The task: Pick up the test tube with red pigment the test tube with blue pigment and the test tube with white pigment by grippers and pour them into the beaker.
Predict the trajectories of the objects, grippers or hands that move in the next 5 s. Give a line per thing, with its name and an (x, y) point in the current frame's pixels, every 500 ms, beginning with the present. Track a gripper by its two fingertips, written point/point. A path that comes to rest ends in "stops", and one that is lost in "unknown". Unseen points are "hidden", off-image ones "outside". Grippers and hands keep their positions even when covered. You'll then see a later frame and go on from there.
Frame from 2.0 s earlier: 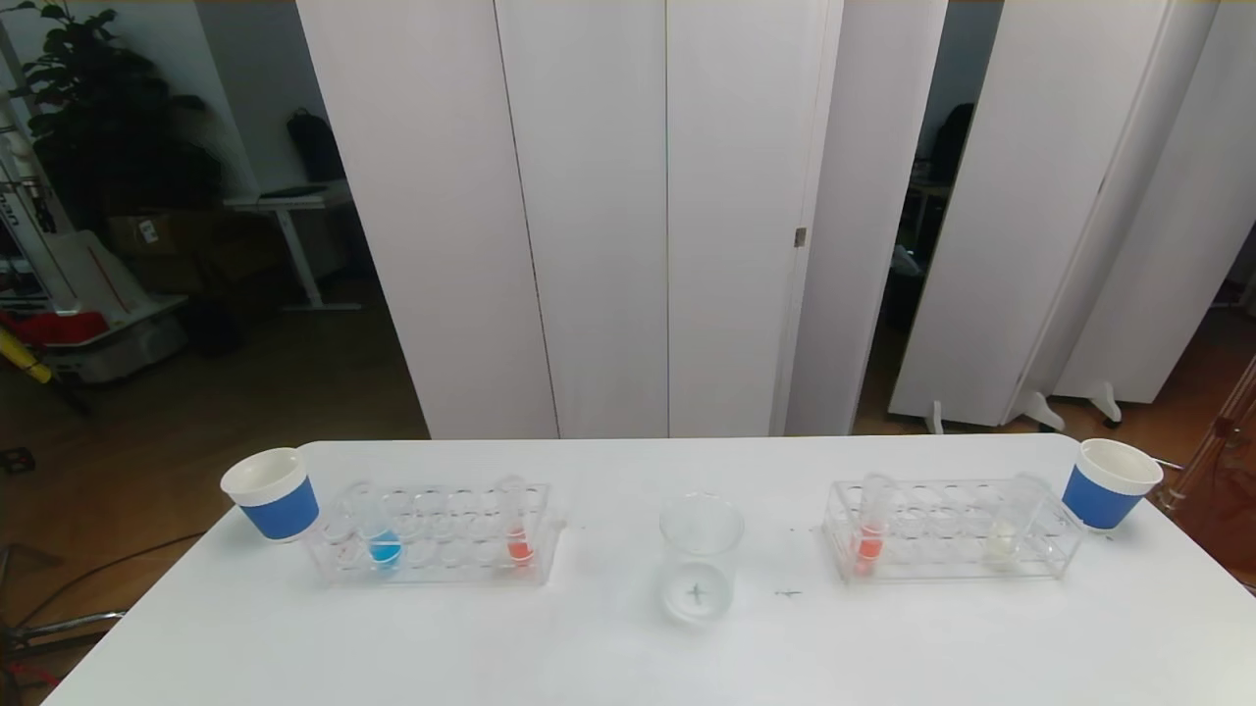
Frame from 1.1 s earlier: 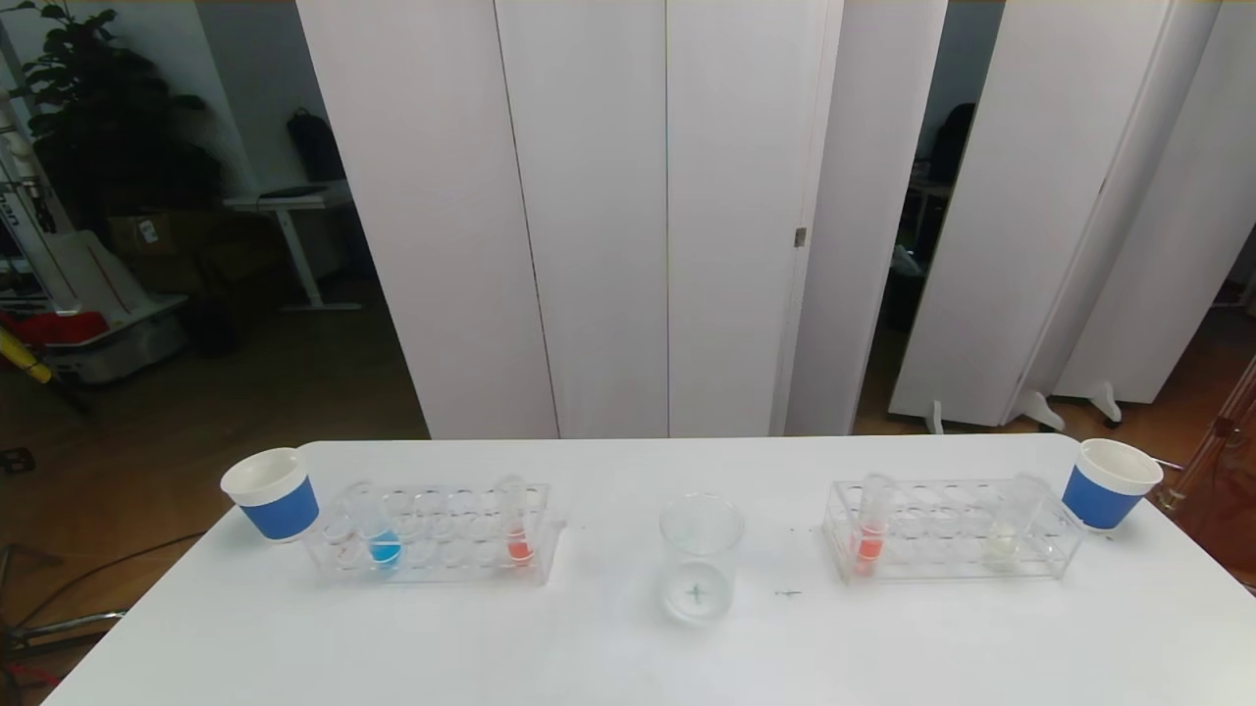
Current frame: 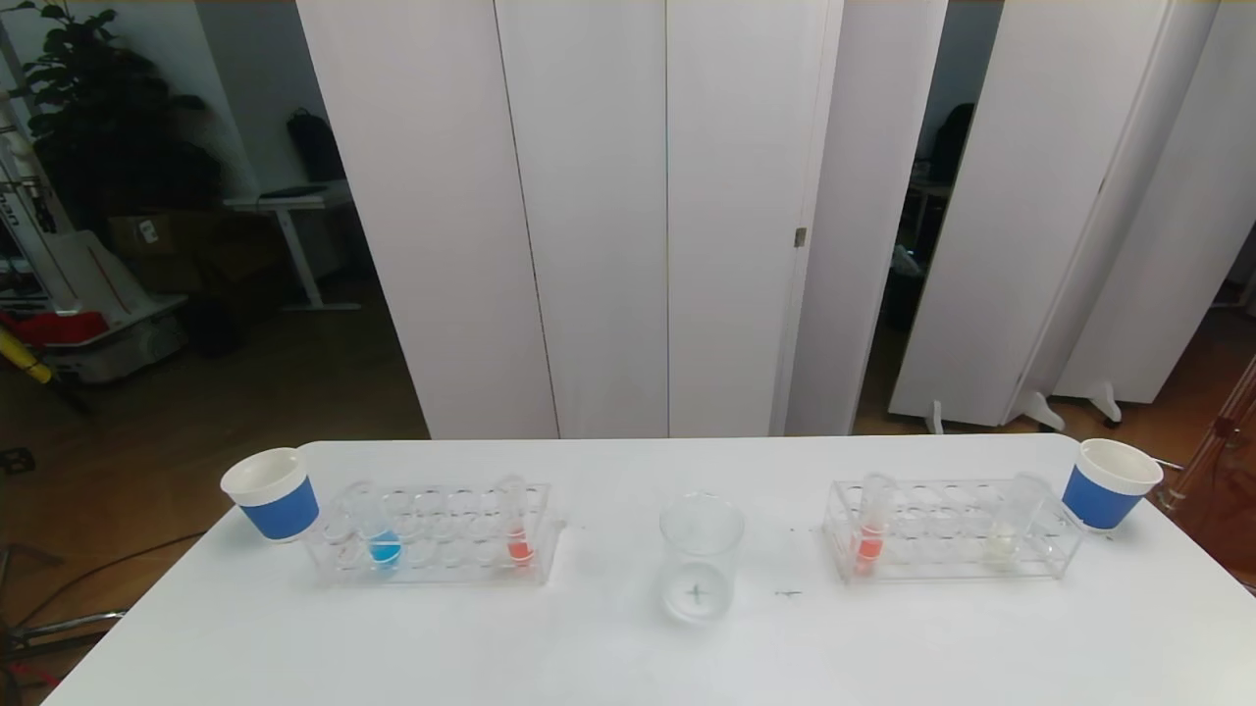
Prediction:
black robot gripper: outside outside outside outside outside outside outside outside (1032, 496)/(1140, 475) (997, 530)/(1099, 510) (952, 543)/(1047, 522)

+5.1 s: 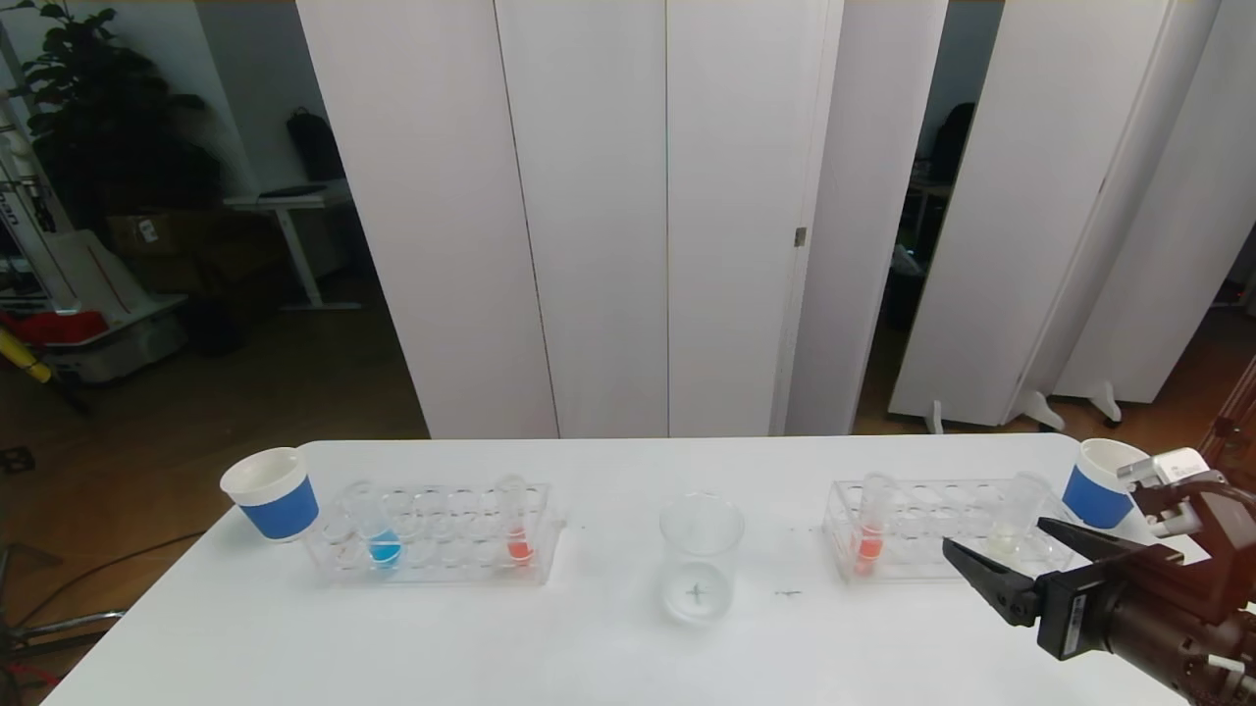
black robot gripper: (946, 543)/(1040, 522) (904, 532)/(994, 511) (875, 523)/(963, 502) (848, 518)/(933, 498) (832, 512)/(914, 494) (827, 503)/(909, 488) (821, 493)/(904, 482) (818, 488)/(901, 479) (818, 488)/(902, 481) (818, 488)/(903, 483) (828, 491)/(896, 488)

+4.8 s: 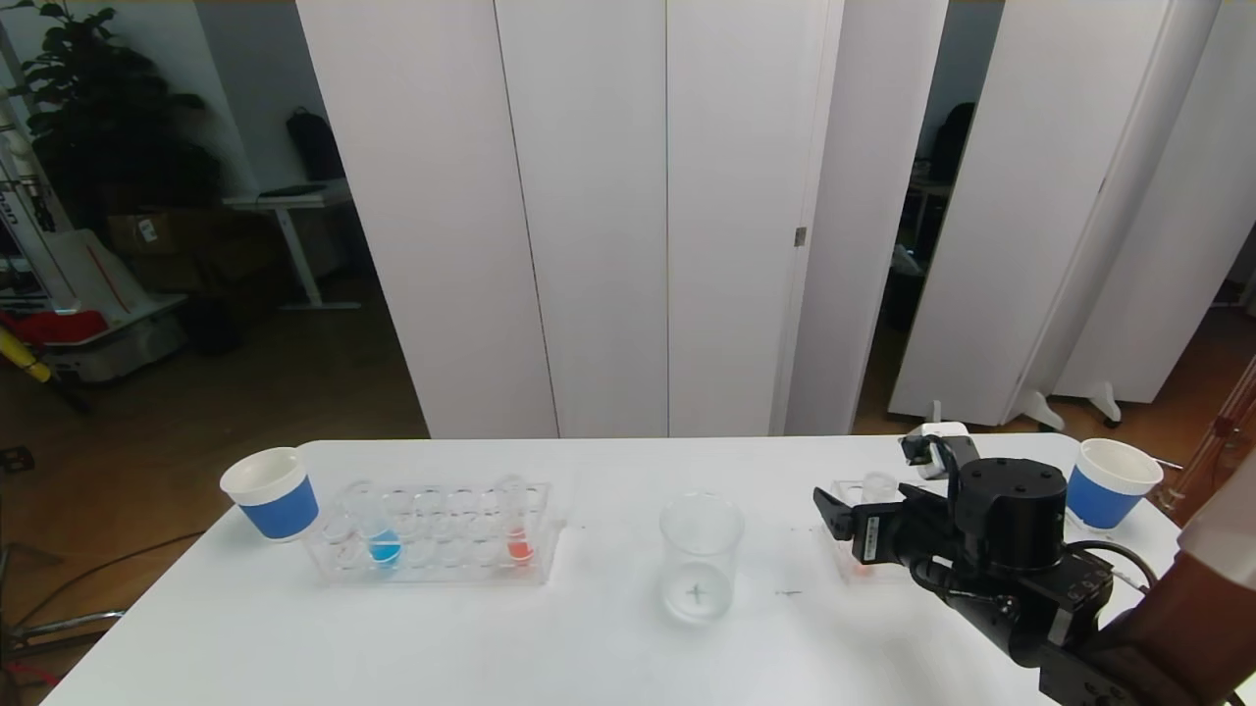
test tube with red pigment: (871, 526) (873, 524) (874, 522) (875, 520) (876, 511) (881, 457) (867, 389) (824, 328) (788, 316) (767, 316) (749, 328)
black robot gripper: (814, 492)/(901, 486) (848, 489)/(888, 490) (850, 486)/(888, 488) (850, 484)/(888, 486) (851, 476)/(890, 478) (855, 425)/(893, 426) (839, 360)/(877, 358) (794, 300)/(832, 294) (756, 290)/(788, 281) (734, 295)/(762, 281) (716, 313)/(741, 291)

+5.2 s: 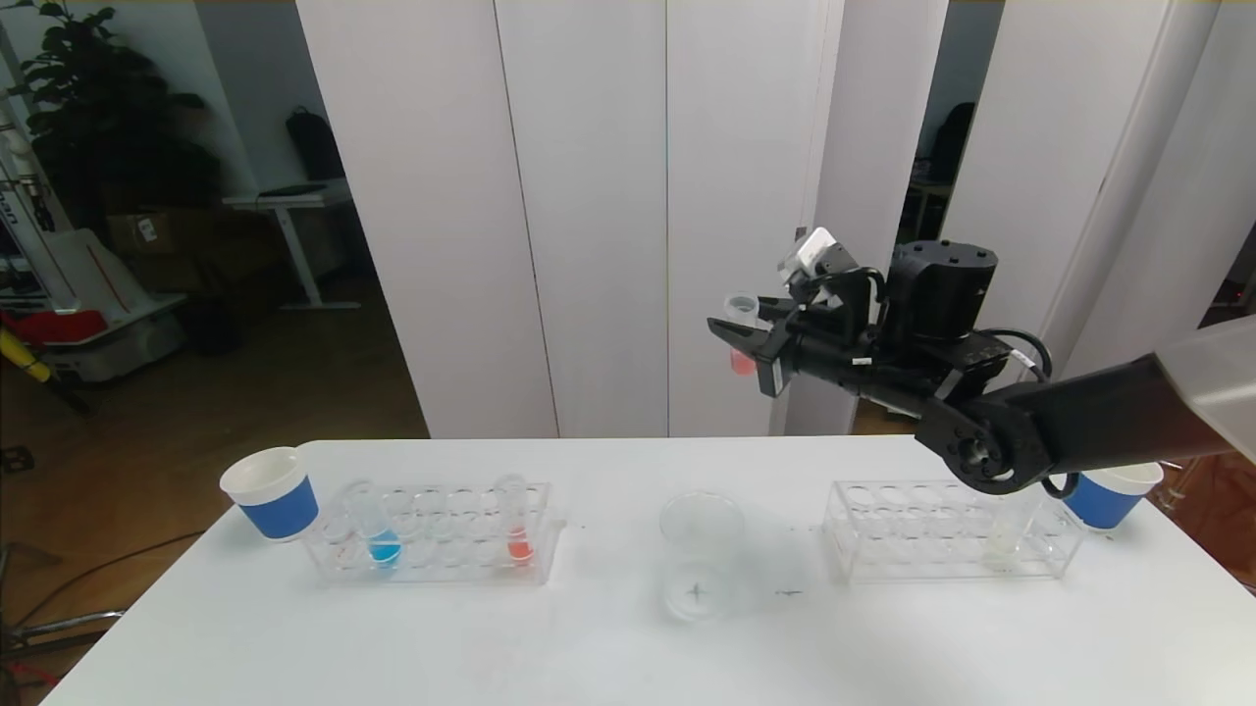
test tube with red pigment: (742, 335) (732, 345) (722, 354) (718, 371) (720, 379) (720, 384) (722, 390) stops
black robot gripper: (709, 324)/(732, 298) (696, 347)/(715, 316) (684, 370)/(697, 333) (685, 389)/(693, 350) (685, 397)/(693, 358) (687, 402)/(693, 363) (689, 412)/(695, 375) (693, 414)/(695, 376) stops

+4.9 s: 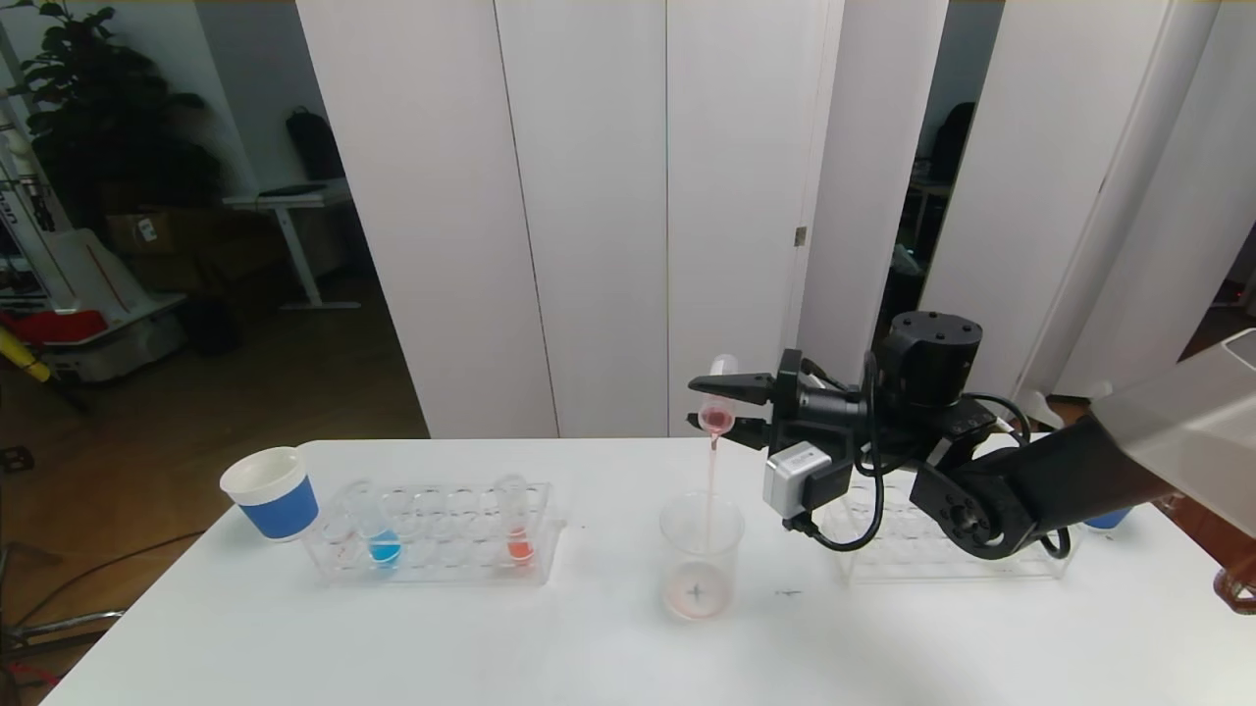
test tube with red pigment: (718, 396) (718, 396) (716, 392) (716, 387) (714, 384) (714, 382) (716, 378) (725, 367) (748, 359) (786, 386) (799, 380)
black robot gripper: (687, 418)/(689, 384) (686, 417)/(688, 384) (685, 415)/(686, 383) (684, 411)/(684, 378) (681, 407)/(681, 376) (680, 406)/(680, 375) (682, 401)/(683, 370) (690, 387)/(692, 352) (716, 369)/(726, 329) (751, 389)/(774, 355) (766, 359)/(801, 343)

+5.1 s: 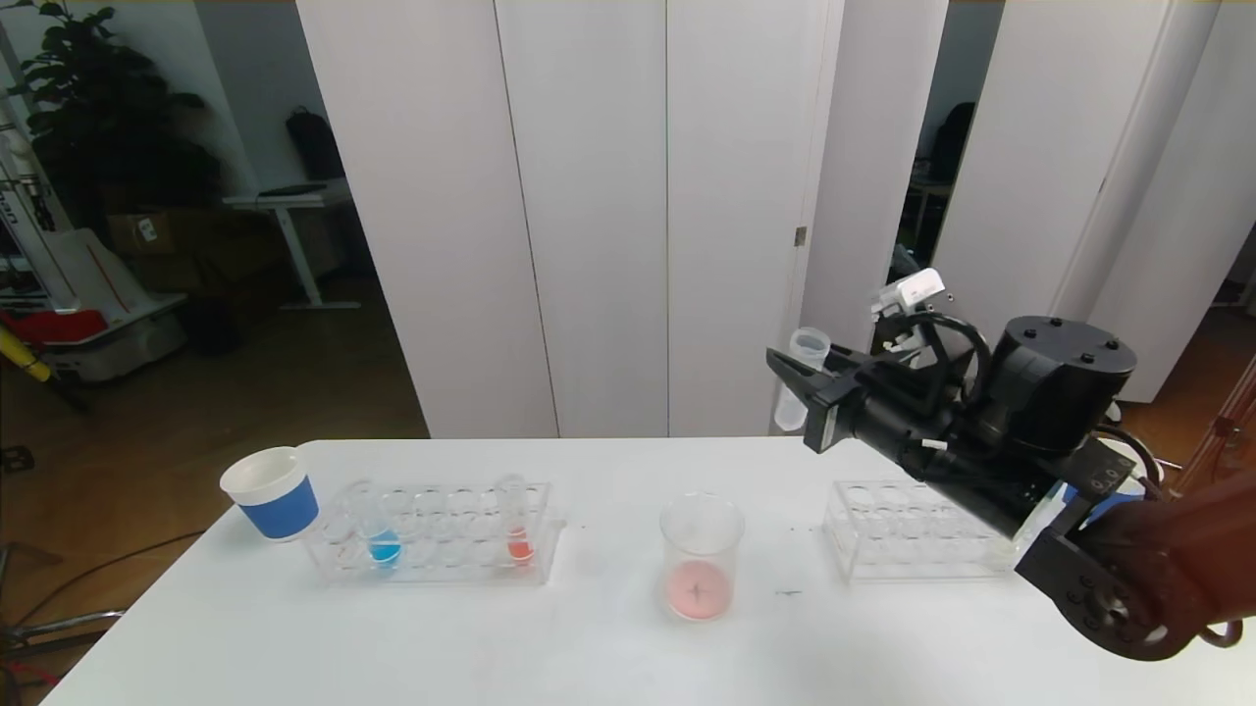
test tube with red pigment: (801, 378) (831, 350) (916, 308) (1063, 258) (1180, 270) (1214, 300) (1202, 352) (1180, 399) (1158, 427) (1143, 446) (1138, 453)
black robot gripper: (767, 355)/(805, 341) (800, 324)/(839, 313) (885, 279)/(928, 270) (1037, 224)/(1082, 220) (1170, 229)/(1206, 228) (1209, 262)/(1248, 263) (1191, 318)/(1232, 322) (1166, 365)/(1204, 371) (1143, 392)/(1181, 398) (1127, 409)/(1164, 415) (1121, 415)/(1158, 421)

